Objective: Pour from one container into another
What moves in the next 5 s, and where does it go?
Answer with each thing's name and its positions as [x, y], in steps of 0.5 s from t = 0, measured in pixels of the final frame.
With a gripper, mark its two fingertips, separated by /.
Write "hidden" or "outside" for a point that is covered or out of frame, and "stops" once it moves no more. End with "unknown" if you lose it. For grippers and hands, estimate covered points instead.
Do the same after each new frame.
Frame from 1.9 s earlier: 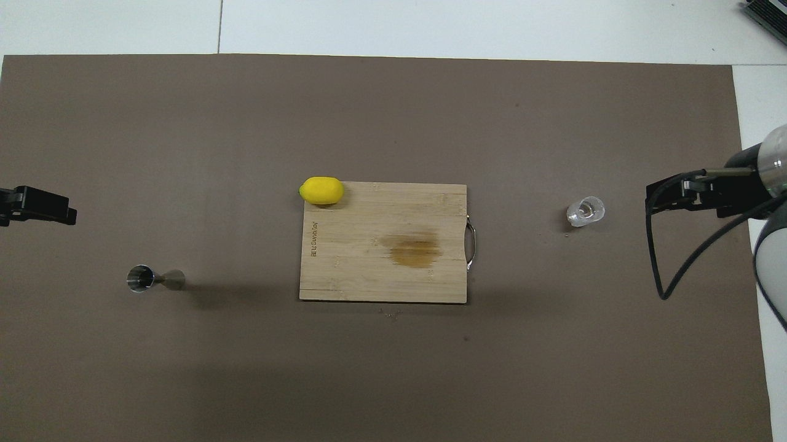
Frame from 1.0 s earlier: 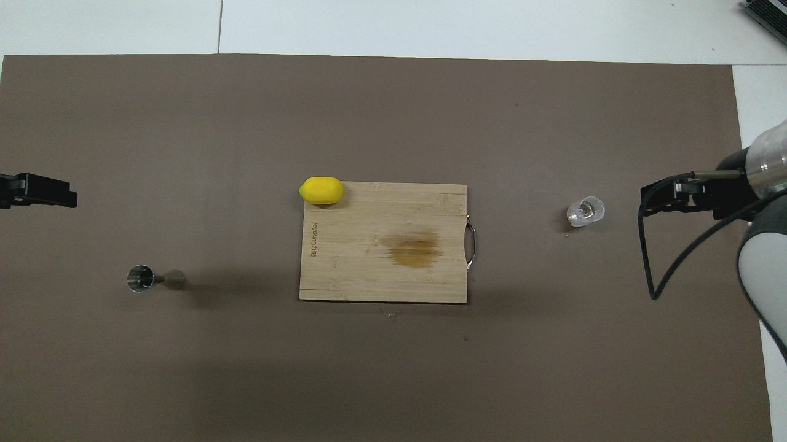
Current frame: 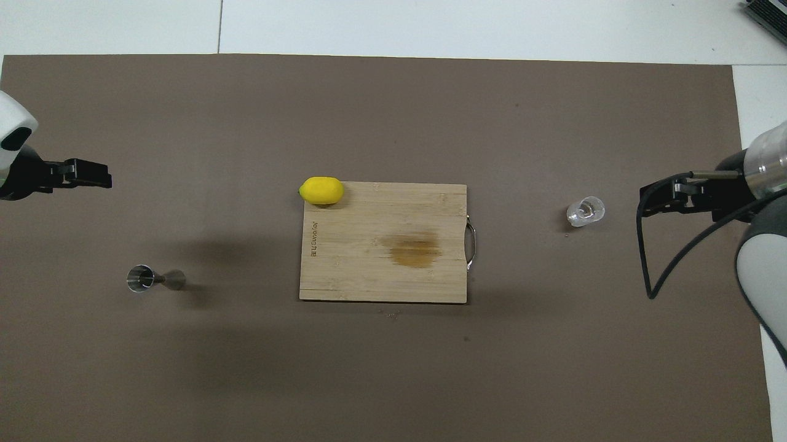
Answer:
robot's left gripper: [106, 179]/[50, 185] [112, 195]/[56, 200] [130, 226]/[73, 231] [86, 226]/[51, 226] [69, 249]/[63, 234] [62, 285]/[74, 252] [92, 301]/[104, 258] [121, 291]/[133, 244] [124, 292]/[135, 243] [137, 299]/[147, 251] [137, 300]/[148, 252]

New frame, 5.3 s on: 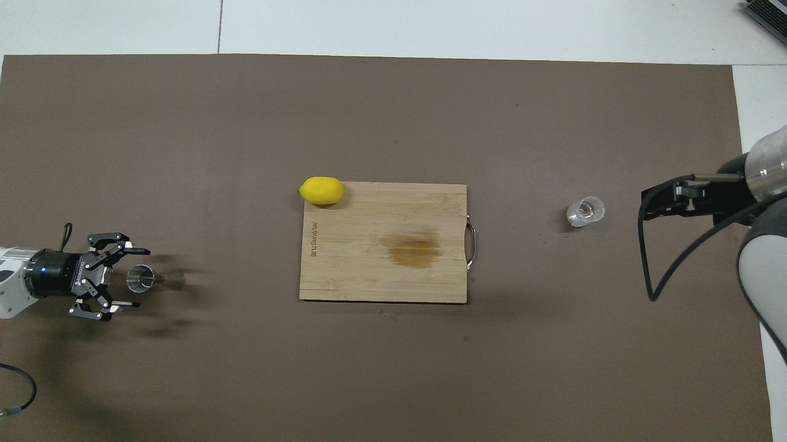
metal jigger: [155, 279] [155, 279] [155, 279] [154, 278] [154, 275] [214, 269] [273, 257] [333, 245] [388, 244] [416, 252] [417, 251]
robot's left gripper: [136, 301]/[146, 254] [140, 296]/[148, 259] [144, 291]/[149, 265] [143, 291]/[148, 264] [141, 289]/[147, 262] [203, 283]/[208, 256] [274, 266]/[275, 239] [358, 251]/[354, 225] [414, 251]/[404, 226] [431, 260]/[420, 235] [428, 258]/[417, 233]
robot's right gripper: [714, 218]/[647, 213] [714, 218]/[647, 213] [714, 218]/[647, 213] [715, 218]/[647, 213] [715, 218]/[648, 213] [716, 218]/[648, 213] [718, 222]/[651, 209] [717, 232]/[655, 202] [689, 228]/[648, 184] [675, 219]/[653, 172] [644, 208]/[634, 163]

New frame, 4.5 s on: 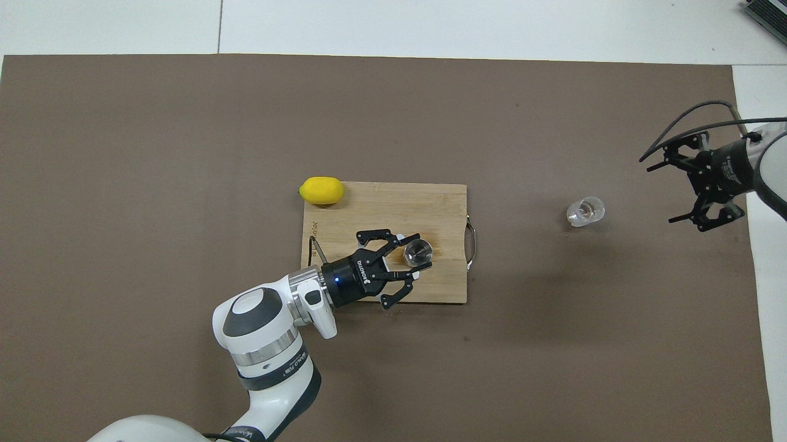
small clear glass: [585, 211] [585, 211] [585, 211] [585, 211] [585, 211] [585, 211] [586, 212] [585, 205] [569, 192] [526, 197] [479, 214]
robot's left gripper: [430, 260]/[420, 235] [428, 258]/[417, 233] [431, 256]/[420, 232] [420, 259]/[403, 225] [389, 260]/[370, 218] [325, 273]/[312, 228] [235, 292]/[233, 245] [120, 290]/[133, 240] [52, 277]/[61, 226] [14, 275]/[4, 234] [16, 266]/outside
robot's right gripper: [672, 218]/[651, 171] [642, 207]/[633, 163] [616, 207]/[610, 166] [599, 226]/[590, 186] [594, 235]/[584, 195] [592, 236]/[581, 196] [579, 230]/[571, 203] [582, 222]/[576, 200] [557, 206]/[552, 182] [497, 216]/[490, 192] [474, 232]/[464, 208]

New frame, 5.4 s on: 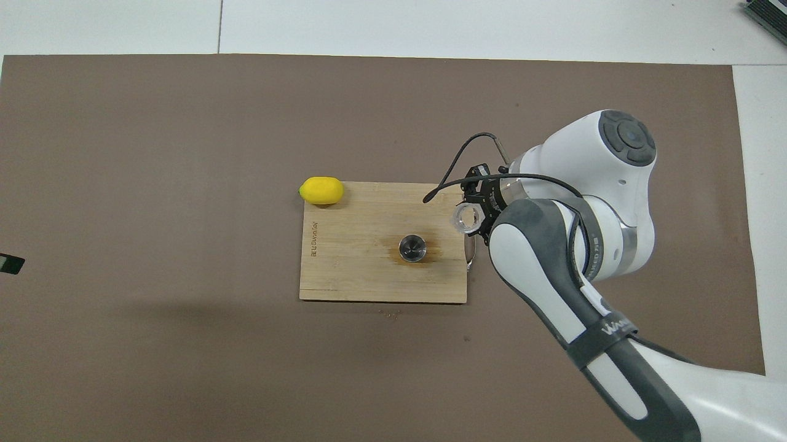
small clear glass: [469, 217] [447, 218] [439, 224] [433, 231] hidden hidden hidden hidden hidden hidden hidden
robot's left gripper: [25, 257]/outside [56, 238]/[1, 243] [76, 216]/[16, 218] [70, 217]/[6, 216] [69, 215]/[5, 215] [64, 215]/outside [66, 215]/[2, 216] [71, 216]/[6, 215] stops
robot's right gripper: [463, 230]/[454, 205] [455, 229]/[447, 204] [449, 235]/[440, 210] [445, 238]/[435, 214] [445, 238]/[433, 215] [446, 237]/[433, 214] [449, 237]/[436, 214] stops

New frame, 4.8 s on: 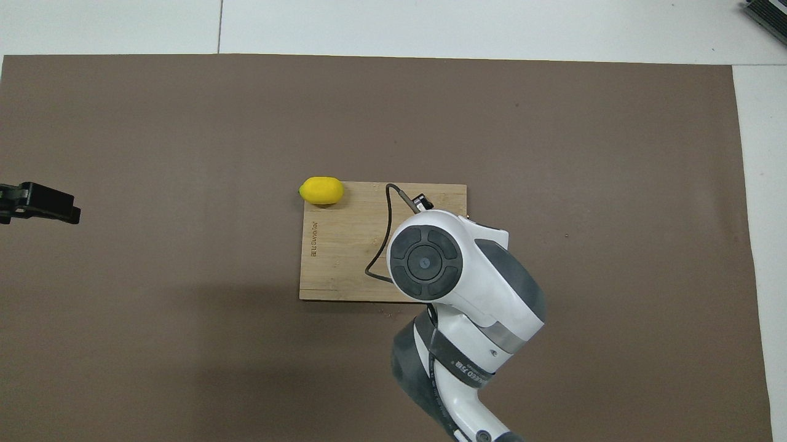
small clear glass: hidden hidden hidden [435, 238] [469, 224] [534, 211] [576, 218] [585, 224] stops
robot's right gripper: [452, 241]/[437, 219] [447, 245]/[432, 223] [441, 249]/[429, 225] [449, 246]/[439, 221] [486, 224]/[482, 198] [541, 220]/[539, 196] [571, 233]/[569, 210] [577, 240]/[574, 211] [592, 240]/[587, 196] [587, 255]/[559, 218] [623, 241]/[576, 227]

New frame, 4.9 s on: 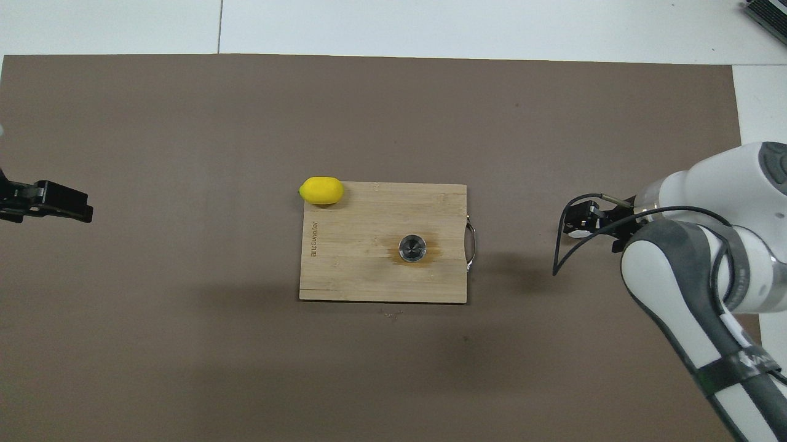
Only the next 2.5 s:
robot's right gripper: [615, 245]/[570, 228] [692, 203]/[632, 197] [720, 193]/[654, 187] [725, 211]/[658, 205] [721, 218]/[655, 212] [721, 216]/[655, 210]

